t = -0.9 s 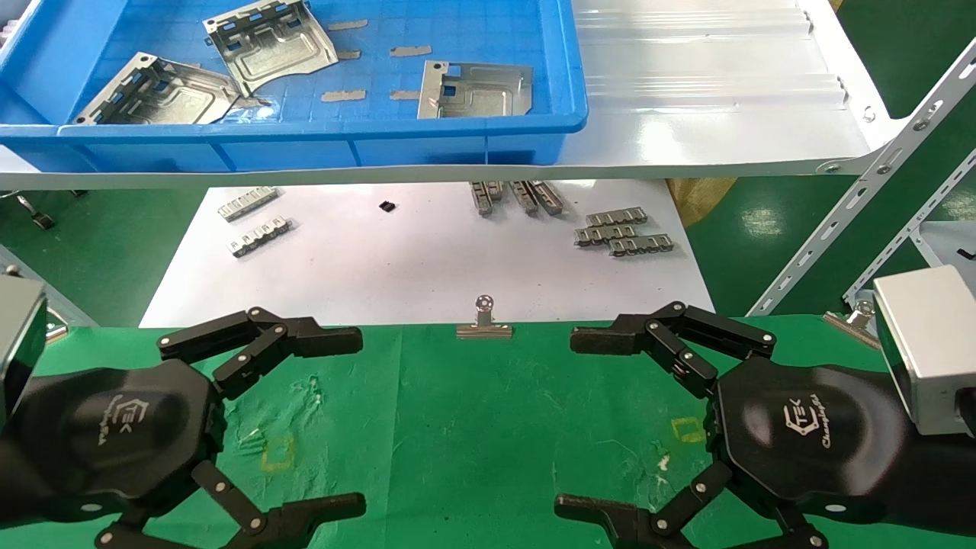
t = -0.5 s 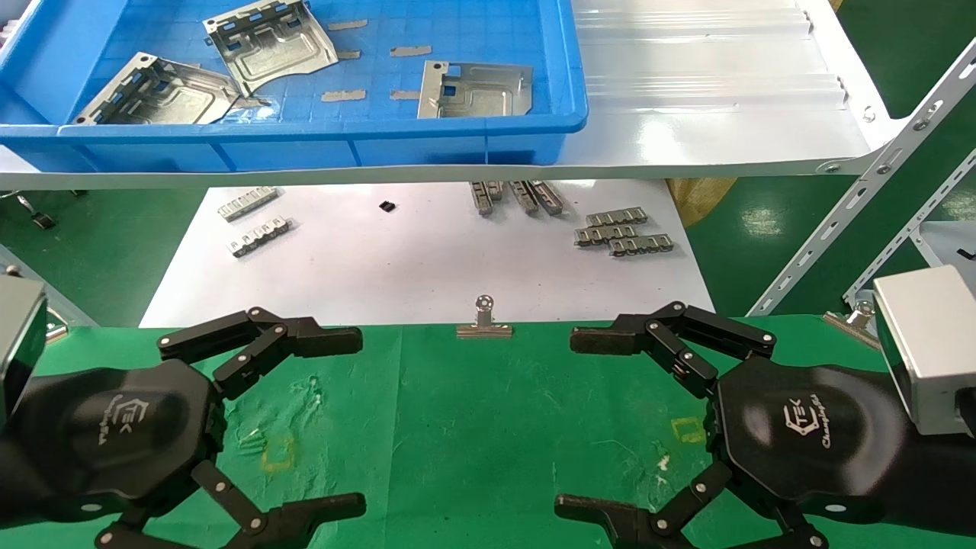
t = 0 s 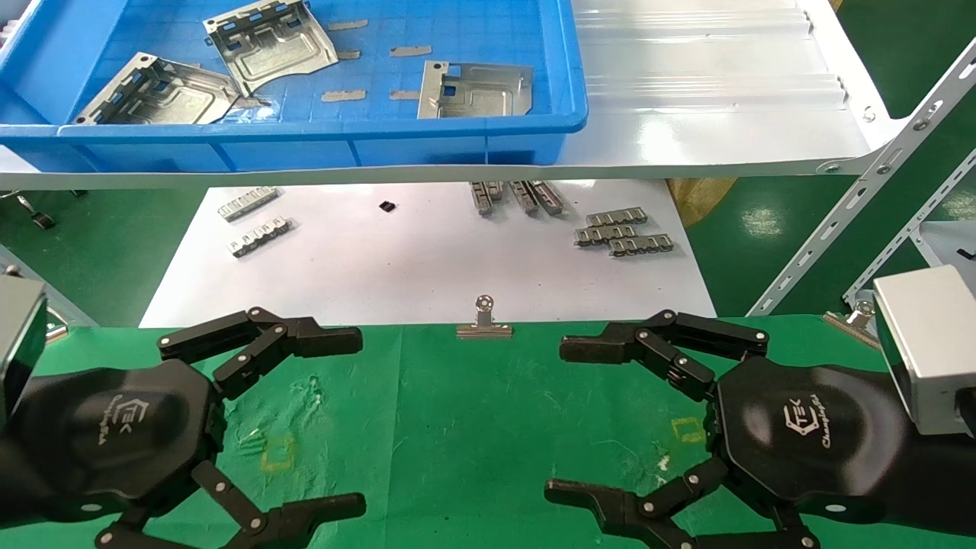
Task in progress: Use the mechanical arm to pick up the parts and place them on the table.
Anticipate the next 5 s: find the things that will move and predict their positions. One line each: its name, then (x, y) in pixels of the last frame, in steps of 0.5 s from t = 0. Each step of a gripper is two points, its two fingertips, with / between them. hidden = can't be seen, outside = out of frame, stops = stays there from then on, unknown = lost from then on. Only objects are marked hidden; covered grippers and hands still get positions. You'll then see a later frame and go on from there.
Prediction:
stamped silver metal bracket: (271, 43) (271, 43) (271, 43) (271, 43) (271, 43) (274, 43) (270, 34) (258, 11) (311, 34) (382, 112) (350, 268)
robot's left gripper: (345, 498)/(344, 361) (351, 454)/(345, 325) (388, 151)/(355, 61) outside (286, 11)/outside (255, 27)/outside (240, 21)/outside outside outside (356, 66)/(352, 54) (331, 226)/(330, 213)
robot's right gripper: (558, 498)/(566, 351) (544, 464)/(550, 373) (538, 430)/(540, 401) (538, 419)/(539, 411) (538, 419)/(538, 411) (538, 419)/(538, 411) (538, 419)/(538, 411) (538, 420)/(539, 411) (538, 438)/(542, 395) (548, 476)/(555, 365) (561, 504)/(569, 348)

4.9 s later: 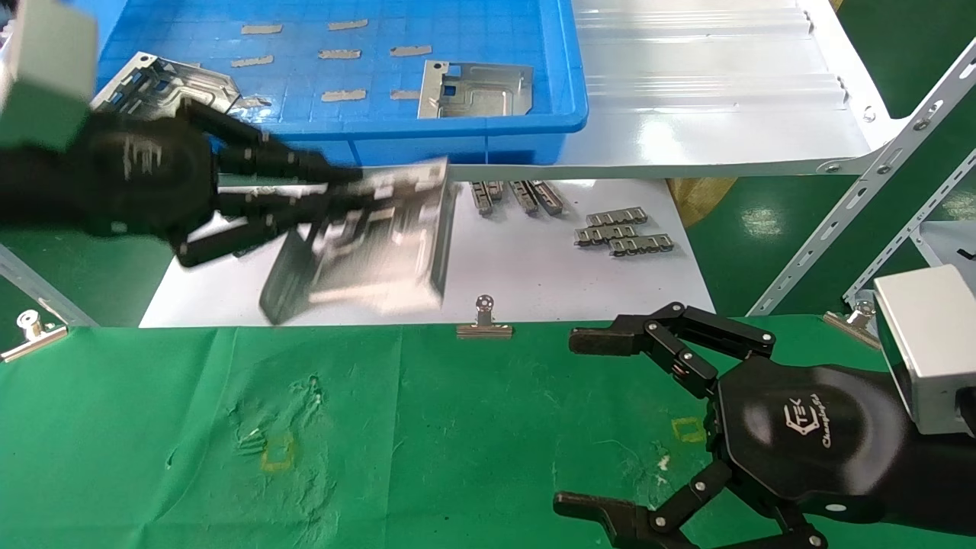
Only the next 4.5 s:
stamped silver metal bracket: (363, 241) (296, 375) (281, 442) (274, 447) stops
robot's left gripper: (340, 191)/(339, 177) (289, 323)/(289, 312) (268, 391)/(268, 381) (260, 411)/(260, 399) (270, 420)/(269, 391) (275, 433)/(269, 372) (291, 439)/(283, 358) (316, 442)/(308, 350) (333, 453)/(327, 348) (343, 483)/(341, 356)

